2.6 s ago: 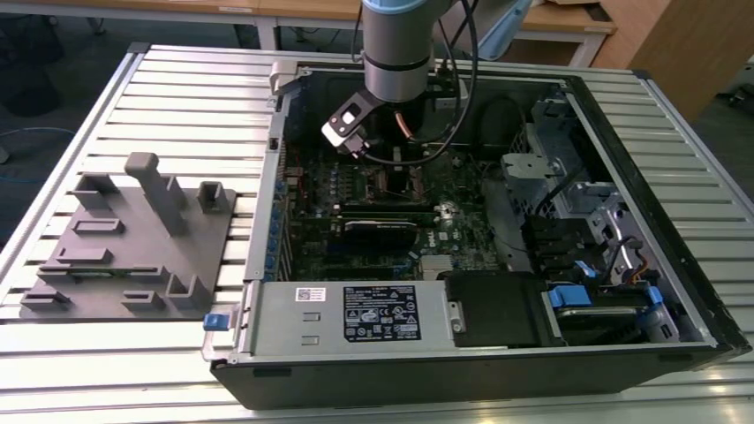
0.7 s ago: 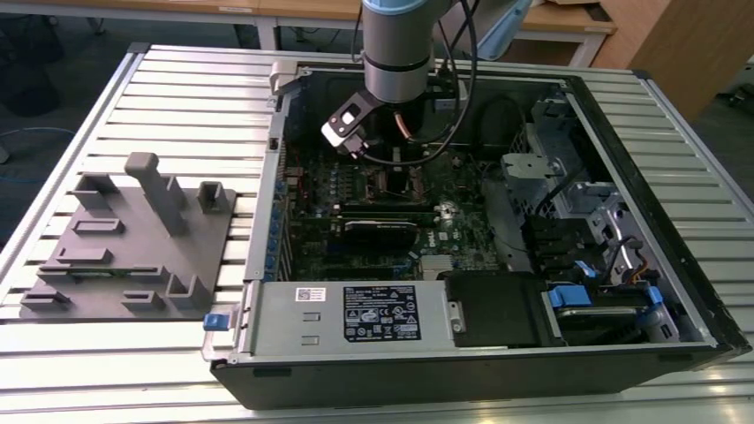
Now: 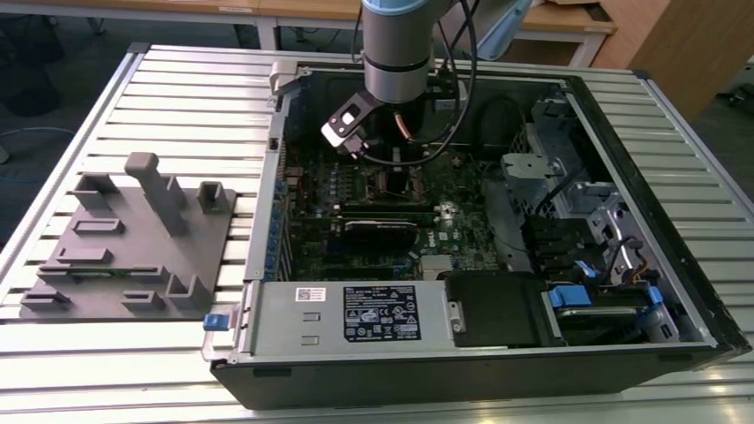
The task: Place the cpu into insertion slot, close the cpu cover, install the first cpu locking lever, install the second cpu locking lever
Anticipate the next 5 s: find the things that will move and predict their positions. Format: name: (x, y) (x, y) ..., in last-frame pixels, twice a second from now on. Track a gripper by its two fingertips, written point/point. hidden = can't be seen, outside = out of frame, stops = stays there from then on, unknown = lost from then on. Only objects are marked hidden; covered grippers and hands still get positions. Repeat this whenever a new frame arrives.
gripper: (393, 203)/(392, 182) (393, 203)/(392, 182) (394, 205)/(391, 179) (394, 205)/(391, 178) (394, 203)/(392, 176) (395, 200)/(392, 173) (395, 200)/(392, 173) (395, 199)/(392, 174) (394, 196)/(393, 179) (394, 191)/(393, 184) (393, 187)/(393, 187)

